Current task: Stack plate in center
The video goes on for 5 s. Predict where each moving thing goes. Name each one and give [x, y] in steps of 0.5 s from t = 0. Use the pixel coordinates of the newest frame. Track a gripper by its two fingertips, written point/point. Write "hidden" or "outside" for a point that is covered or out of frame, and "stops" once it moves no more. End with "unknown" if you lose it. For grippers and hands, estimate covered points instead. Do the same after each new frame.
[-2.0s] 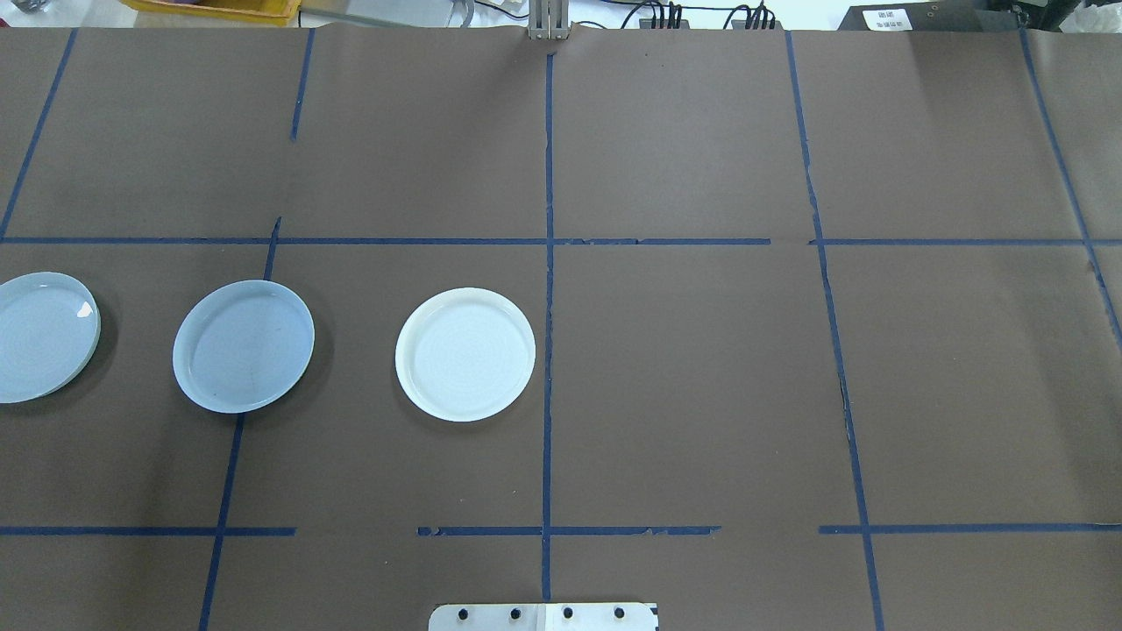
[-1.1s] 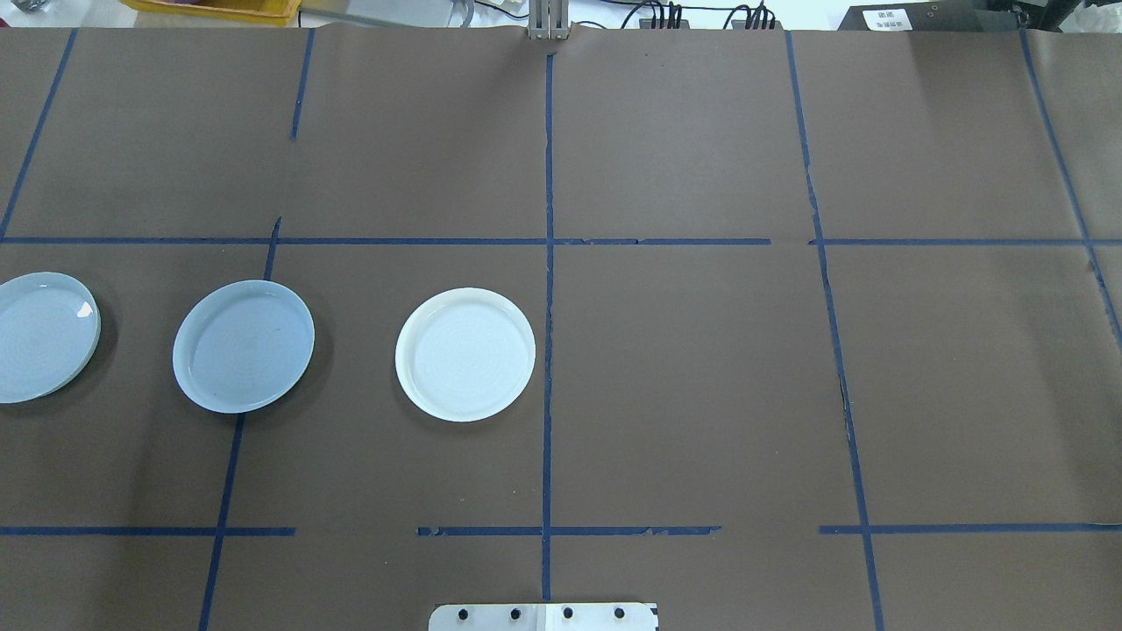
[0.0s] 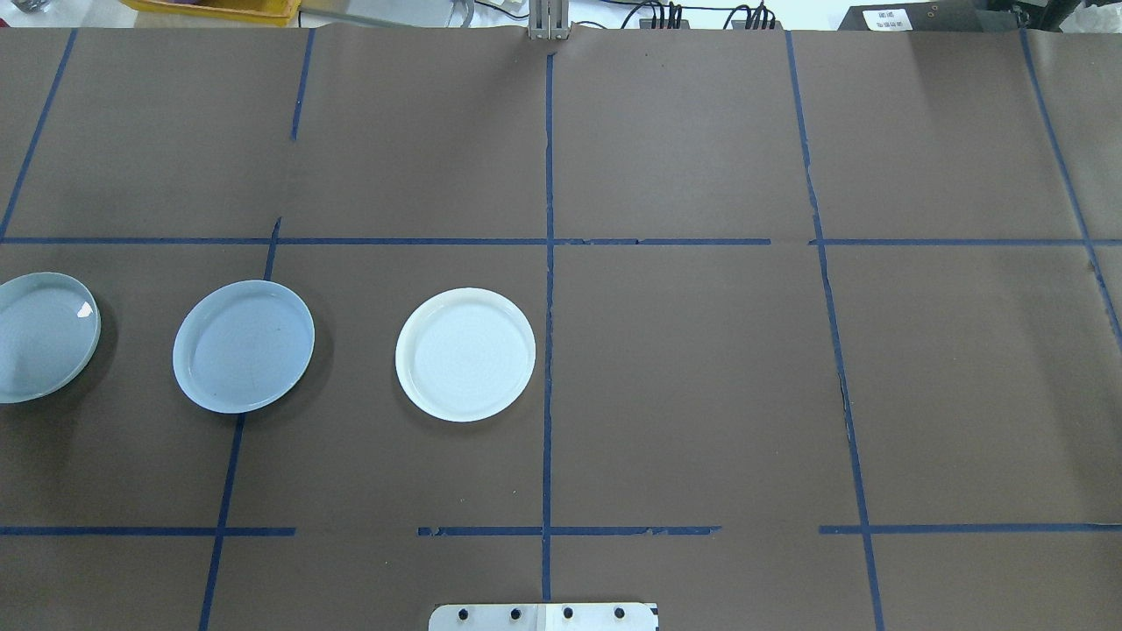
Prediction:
pale blue plate: [25, 337] [25, 337] [27, 342] [51, 346] [91, 310] [171, 301] [223, 322] [241, 339] stops
black robot gripper: outside outside outside [2, 344]/[0, 349] [30, 316]/[27, 323] [110, 314]/[106, 321] [163, 335]/[159, 342] [216, 326]/[199, 339] [293, 288]/[249, 315] [367, 286]/[311, 321] [399, 317]/[346, 354]

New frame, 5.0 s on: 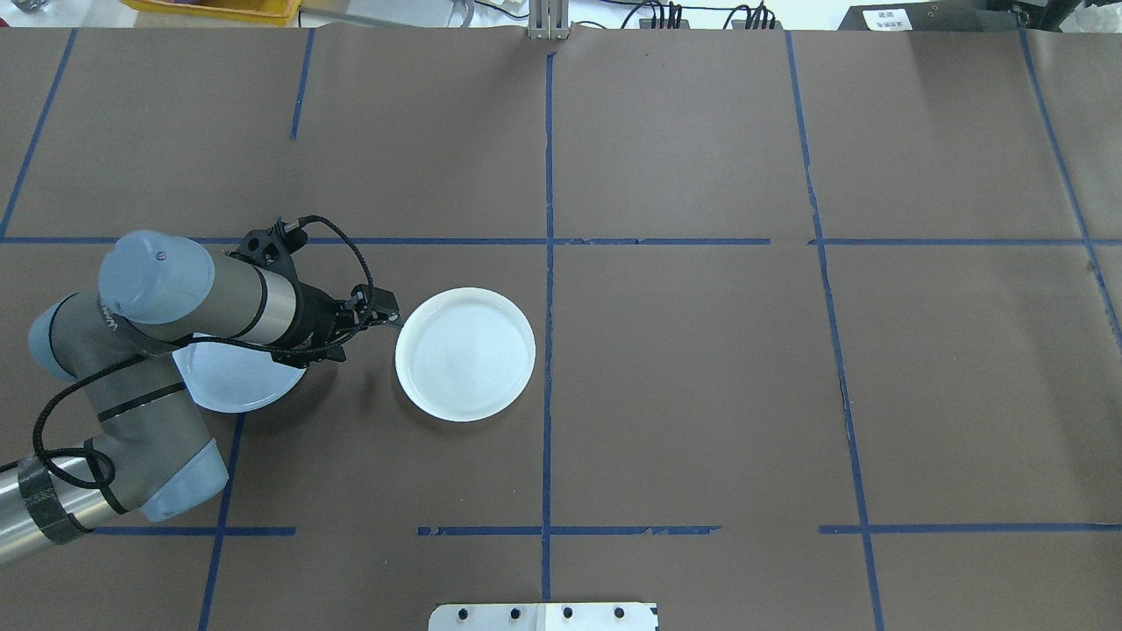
white plate: [465, 354] [465, 354] [465, 354] [466, 360] [467, 366] [410, 354] [288, 341] [237, 343] stops
black robot gripper: [400, 319]/[347, 356] [414, 347]/[363, 379] [416, 379]/[385, 396] [417, 388]/[408, 394] [412, 392]/[405, 397] [351, 373]/[345, 379] [226, 351]/[221, 358] [177, 352]/[172, 359] [172, 348]/[162, 357] [160, 314]/[107, 335] [72, 286]/[16, 300]

